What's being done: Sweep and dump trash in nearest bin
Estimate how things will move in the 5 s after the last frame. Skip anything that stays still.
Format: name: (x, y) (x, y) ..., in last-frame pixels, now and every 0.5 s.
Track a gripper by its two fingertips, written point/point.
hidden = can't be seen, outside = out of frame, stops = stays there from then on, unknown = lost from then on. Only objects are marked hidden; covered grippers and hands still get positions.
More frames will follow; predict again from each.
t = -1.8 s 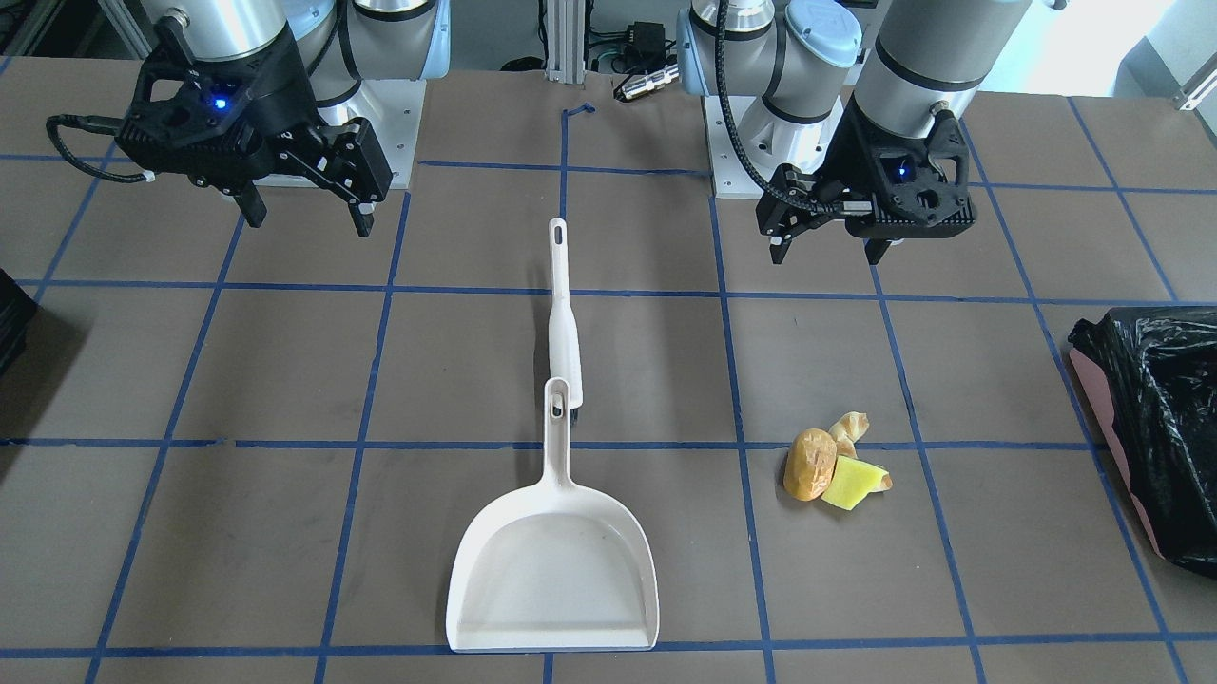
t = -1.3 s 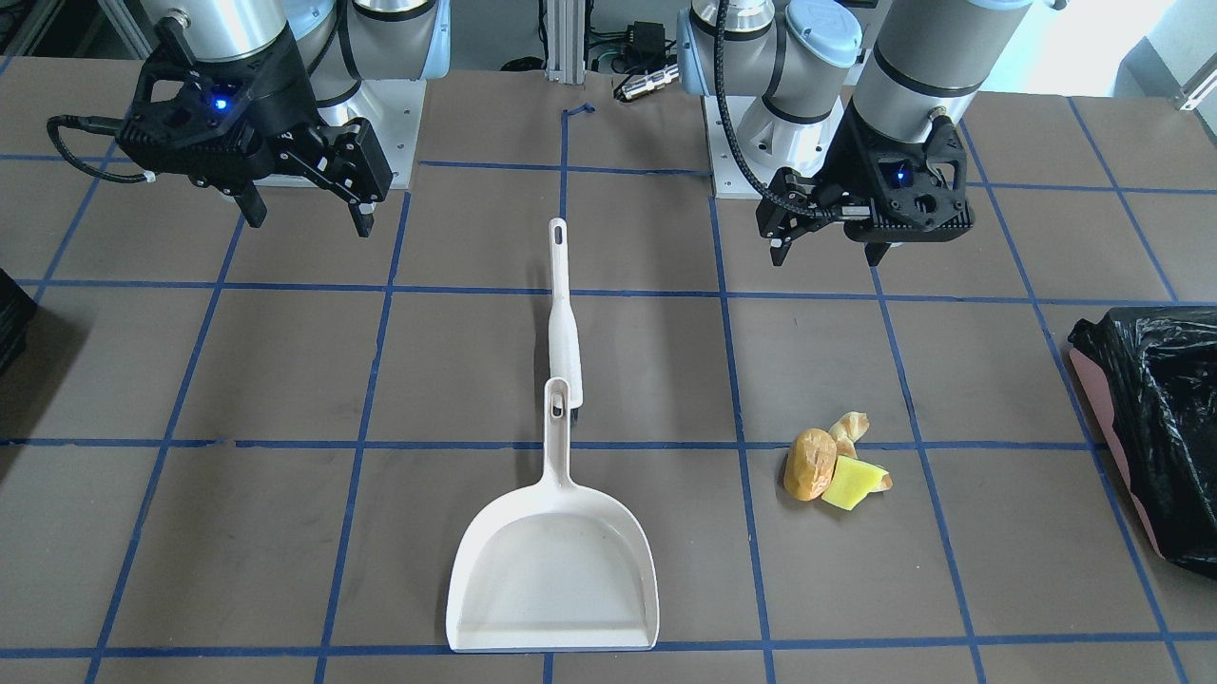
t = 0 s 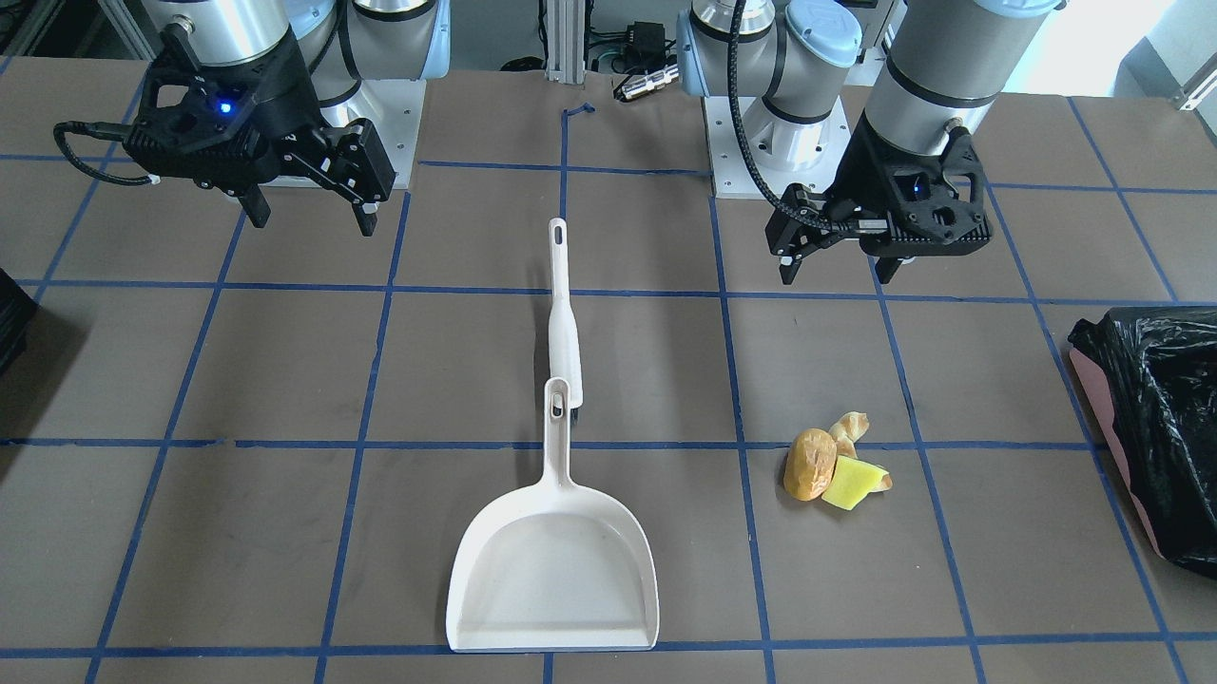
robot's left gripper: (873, 279)/(786, 280) (875, 285)/(789, 286) (879, 279)/(791, 281) (877, 281)/(789, 283) (871, 303)/(785, 305) (830, 345)/(744, 346) (738, 392)/(653, 387) (640, 423)/(561, 412) (589, 419)/(515, 408) (576, 420)/(517, 411) (559, 418)/(534, 414)
robot's right gripper: (365, 229)/(265, 220) (409, 234)/(311, 228) (520, 234)/(433, 231) (553, 249)/(476, 248) (561, 262)/(491, 264) (573, 278)/(510, 281) (578, 270)/(523, 274) (575, 270)/(531, 273) (567, 270)/(539, 272) stops

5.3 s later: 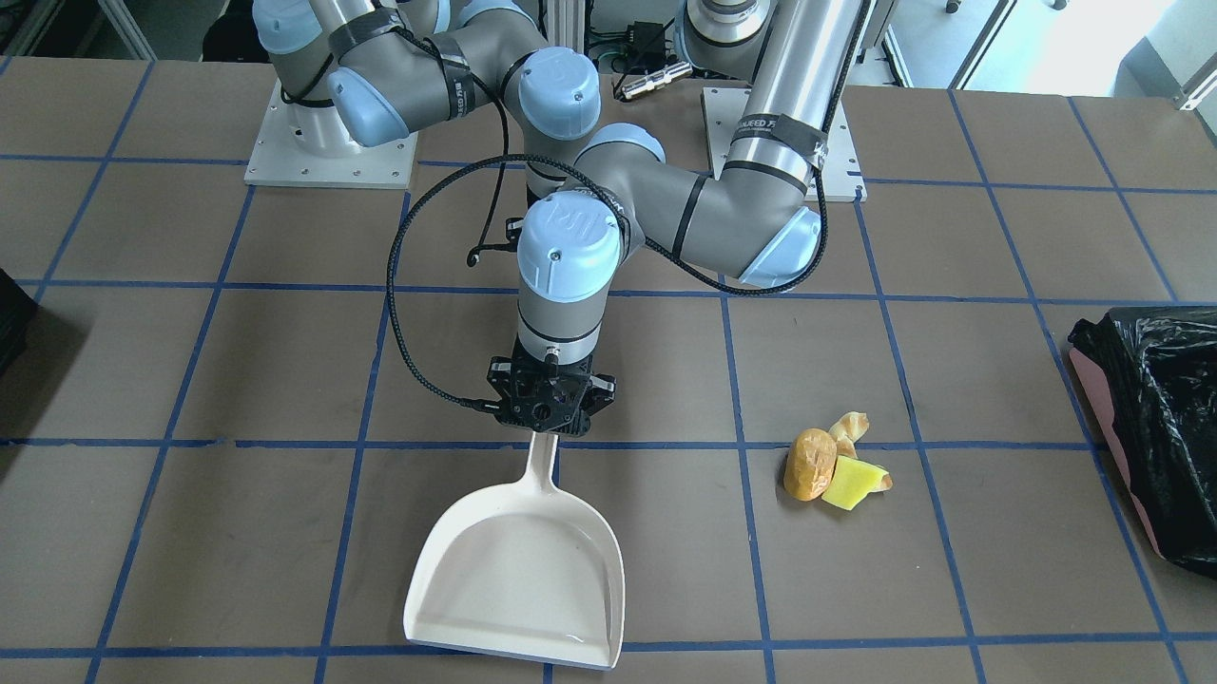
white hand brush: hidden (550, 327) (562, 325) (575, 323) (608, 326) (675, 339) (741, 352) (764, 365) (786, 375) (812, 387) (842, 406)
white dustpan: (521, 557) (625, 606) (770, 570) (920, 522) (1010, 490) (994, 484) (978, 478) stops
oval brown bread roll: (810, 464) (810, 464) (810, 464) (810, 464) (810, 464) (810, 464) (810, 464) (810, 464) (810, 464) (821, 479) (852, 523)
yellow sponge piece: (852, 483) (852, 483) (852, 483) (852, 483) (852, 483) (852, 483) (852, 483) (852, 483) (852, 484) (865, 490) (905, 507)
curved croissant piece: (858, 448) (858, 448) (858, 448) (858, 448) (858, 448) (858, 448) (858, 448) (858, 448) (858, 448) (866, 448) (892, 445)
robot's left gripper: (561, 421)/(535, 416) (654, 457)/(625, 450) (868, 460)/(836, 448) (1068, 428)/(1037, 410) (1149, 408)/(1128, 384) (1142, 442)/(1130, 417) (1123, 463)/(1112, 439) (1102, 472)/(1092, 448) (1097, 475)/(1087, 451) (1107, 475)/(1097, 452) (1118, 475)/(1108, 451)
robot's right gripper: (565, 269)/(547, 270) (567, 267)/(550, 265) (591, 271)/(575, 264) (614, 272)/(600, 262) (660, 281)/(647, 271) (745, 301)/(732, 290) (801, 316)/(787, 304) (821, 324)/(806, 312) (835, 322)/(819, 312) (840, 320)/(822, 314) (836, 323)/(817, 324)

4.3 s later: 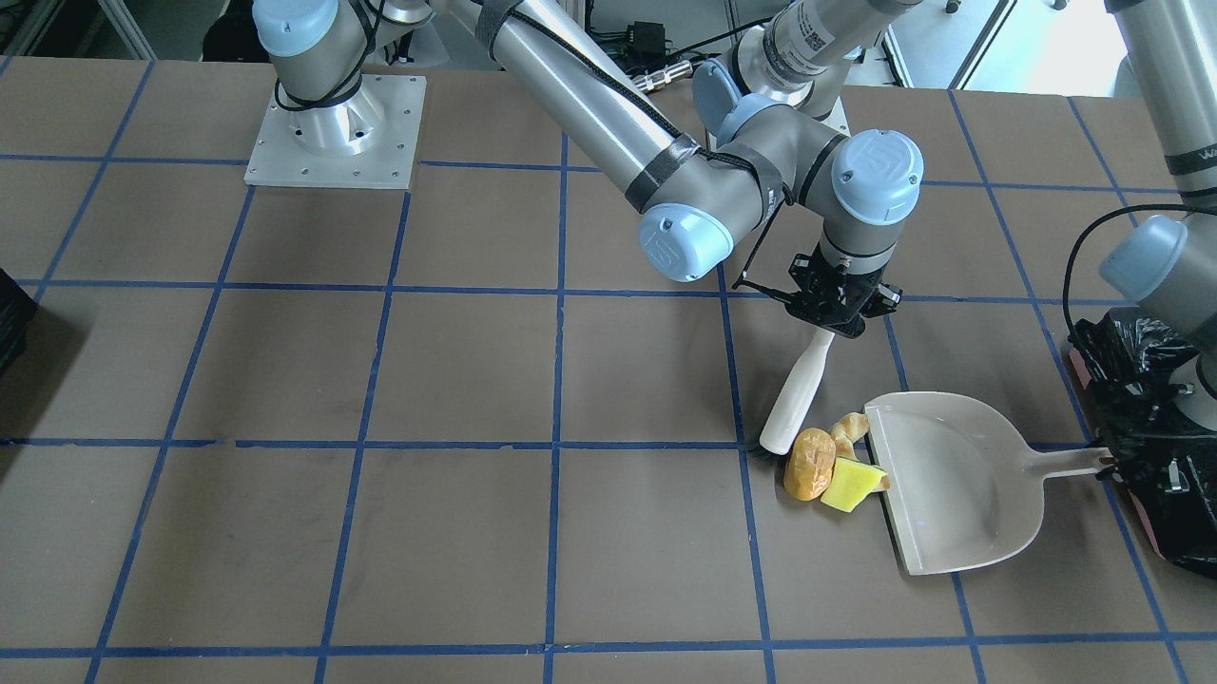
white hand brush: (802, 380) (832, 400) (862, 420) (892, 439) (850, 439) (814, 451) (816, 505) (817, 559) (851, 546) (897, 509) (914, 484)
white dustpan: (964, 479) (968, 479) (973, 479) (977, 479) (978, 478) (982, 478) (992, 484) (1001, 489) (1006, 493) stops
oval brown bread roll: (810, 464) (842, 508) (873, 553) (905, 597) (904, 609) (901, 615) (900, 611) (900, 607) (931, 594) (973, 578) (990, 566)
yellow sponge piece: (852, 484) (891, 501) (931, 518) (971, 535) (978, 534) (984, 533) (996, 539) (1008, 544) (1017, 547) stops
curved croissant piece: (858, 448) (883, 446) (908, 443) (934, 441) (937, 439) (939, 439) (943, 445) (948, 451) (950, 455) stops
robot's left gripper: (1100, 475)/(1089, 451) (1118, 475)/(1108, 451) (1116, 475)/(1105, 451) (1114, 476)/(1103, 452) (1114, 475)/(1104, 451) (1123, 469)/(1113, 445) (1128, 464)/(1116, 440) (1134, 457)/(1119, 434) stops
robot's right gripper: (840, 320)/(823, 313) (838, 320)/(819, 318) (840, 336)/(822, 341) (846, 354)/(829, 362) (851, 328)/(831, 329) (821, 366)/(800, 362) (824, 462)/(802, 454) (832, 474)/(809, 470) (817, 465)/(796, 466) (820, 448)/(802, 456) (871, 380)/(858, 393)

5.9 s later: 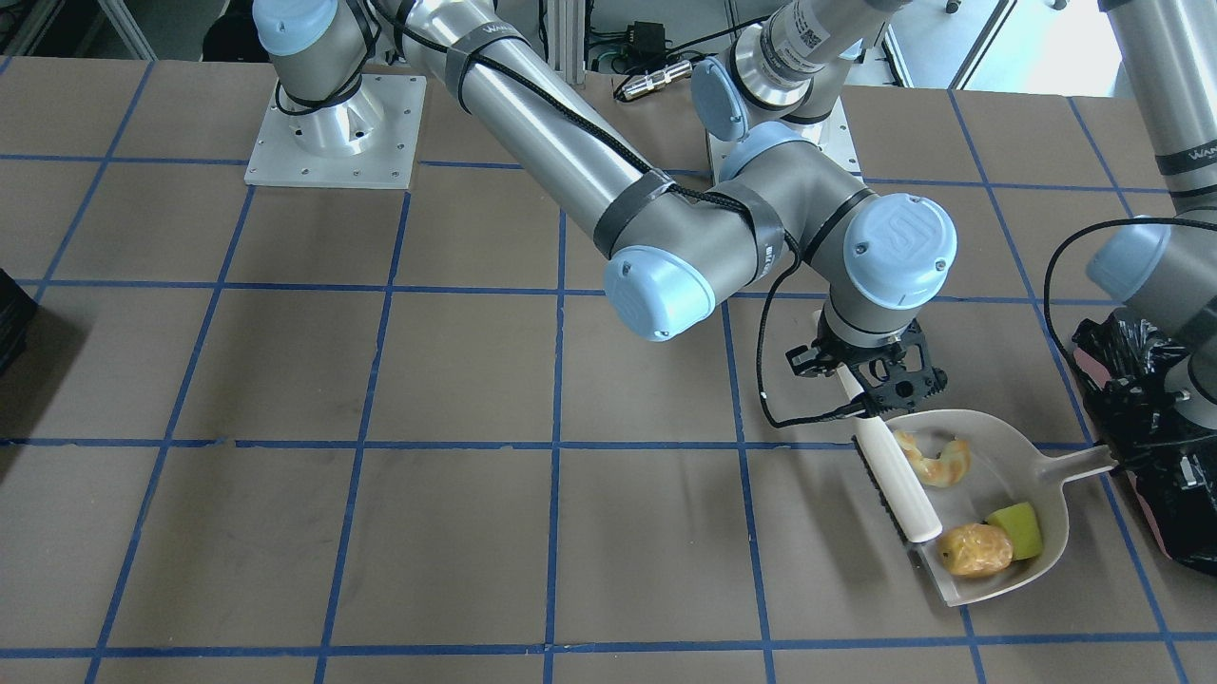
white hand brush: (890, 464) (751, 419) (648, 381) (617, 355) (586, 330) (577, 323) (573, 321) stops
white dustpan: (987, 500) (994, 484) (1026, 452) (1113, 387) (1200, 322) (1215, 310) (1215, 310) (1215, 319) (1215, 329) (1215, 340) hidden
oval brown bread roll: (976, 551) (994, 534) (1031, 495) (1109, 411) (1187, 326) hidden hidden hidden hidden (1211, 456) (1209, 455)
yellow sponge piece: (1015, 530) (1027, 511) (1034, 498) hidden hidden hidden hidden hidden hidden hidden hidden
curved croissant piece: (932, 460) (939, 442) (943, 429) hidden hidden hidden hidden hidden hidden hidden hidden
robot's left gripper: (1112, 470)/(1098, 446) (1089, 461)/(1075, 437) (1139, 420)/(1121, 397) outside outside outside outside outside outside outside outside
robot's right gripper: (842, 365)/(823, 373) (746, 342)/(725, 342) (634, 290)/(614, 289) (592, 264)/(574, 263) (586, 263)/(568, 262) (583, 260)/(565, 259) (577, 258)/(559, 257) stops

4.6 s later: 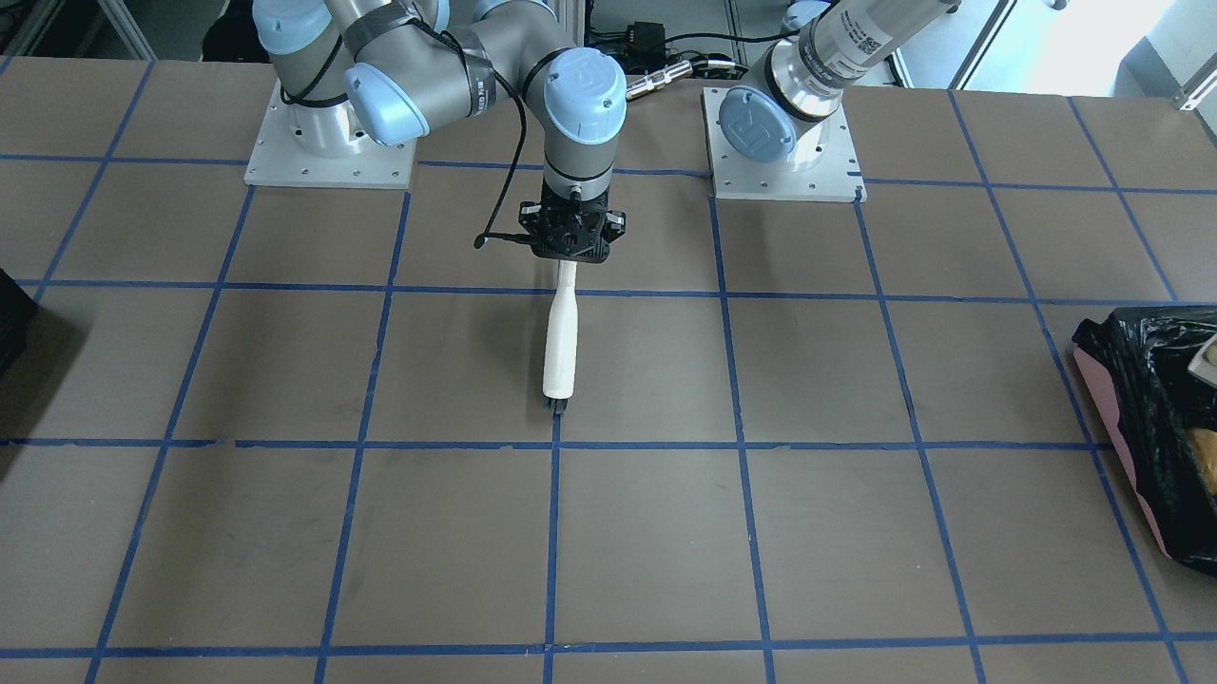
white dustpan: (1215, 342) hidden hidden hidden hidden hidden hidden hidden (1093, 576) (906, 556) (720, 537)
curved croissant piece: hidden hidden hidden (1215, 374) (1200, 381) (1183, 389) (1173, 393) hidden hidden hidden (1173, 393)
robot's left gripper: outside outside outside outside outside outside outside outside (1169, 439)/(1131, 427) (924, 415)/(891, 412) (722, 386)/(692, 384)
robot's right gripper: (574, 257)/(557, 255) (574, 258)/(555, 256) (580, 260)/(552, 257) (588, 264)/(554, 261) (599, 273)/(548, 272) (605, 227)/(514, 229) (574, 215)/(479, 213) (423, 210)/(323, 203) (376, 193)/(280, 184) (350, 206)/(247, 197) (351, 213)/(248, 205)

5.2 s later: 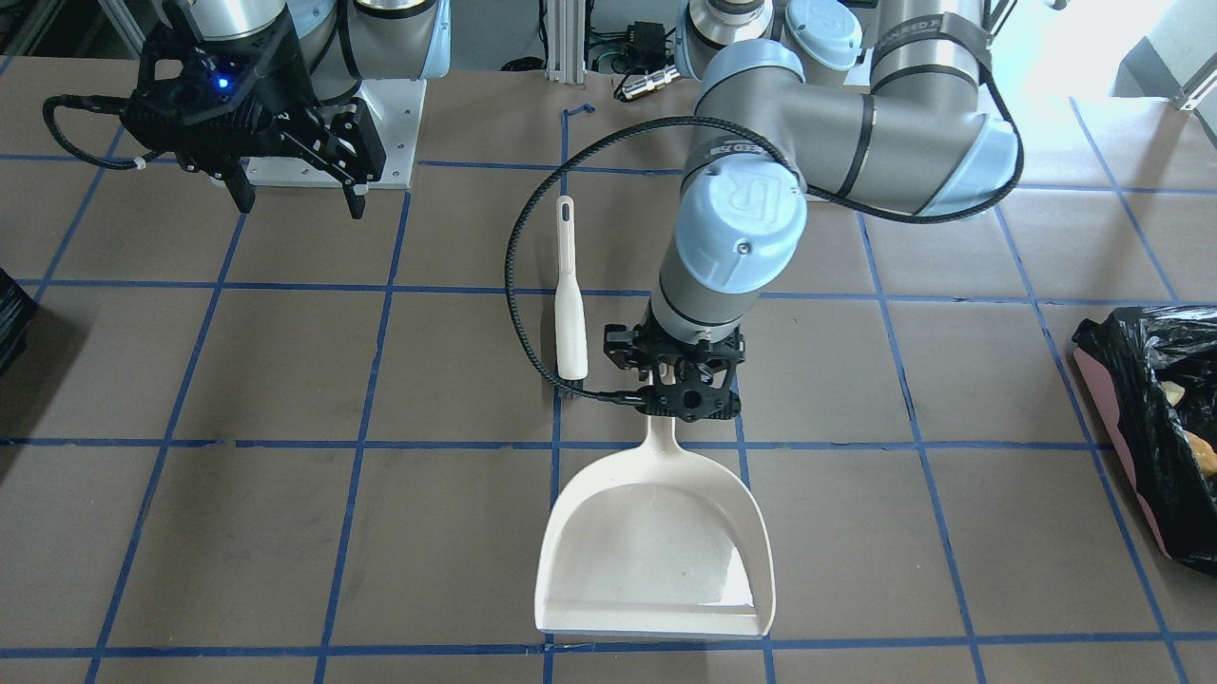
white dustpan: (656, 530) (562, 503) (526, 519) (526, 527) (535, 530) (538, 528) stops
robot's left gripper: (674, 375)/(645, 374) (586, 356)/(559, 354) (563, 377)/(537, 373) (574, 388)/(549, 384) (577, 389)/(551, 385) (575, 391)/(550, 387) (572, 390)/(547, 388) (587, 387)/(529, 382) (624, 392)/(547, 389) (771, 399)/(685, 401) (964, 291)/(867, 292)

